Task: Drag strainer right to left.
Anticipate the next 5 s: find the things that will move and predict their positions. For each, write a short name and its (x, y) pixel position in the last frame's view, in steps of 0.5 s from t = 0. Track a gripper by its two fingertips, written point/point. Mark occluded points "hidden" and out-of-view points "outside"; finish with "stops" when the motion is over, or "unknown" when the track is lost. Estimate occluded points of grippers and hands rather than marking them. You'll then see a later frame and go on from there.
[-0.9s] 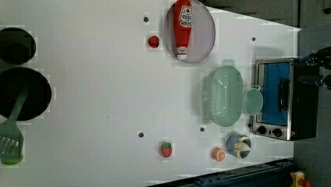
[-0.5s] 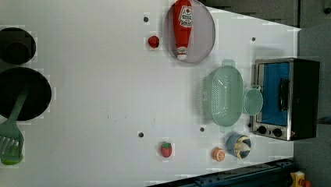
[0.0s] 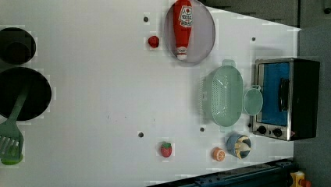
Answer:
green oval strainer: (223, 96) (223, 96) (223, 96) (223, 96) (219, 96) (210, 96) (195, 101) (182, 99) (169, 94) (154, 91) (133, 93)
black robot gripper: outside outside outside (212, 87)/(214, 108) (208, 91)/(208, 114) (197, 90)/(197, 115) (179, 93)/(179, 119) (165, 90)/(164, 116) (152, 83)/(151, 110) (135, 81)/(134, 110) (108, 85)/(107, 111)

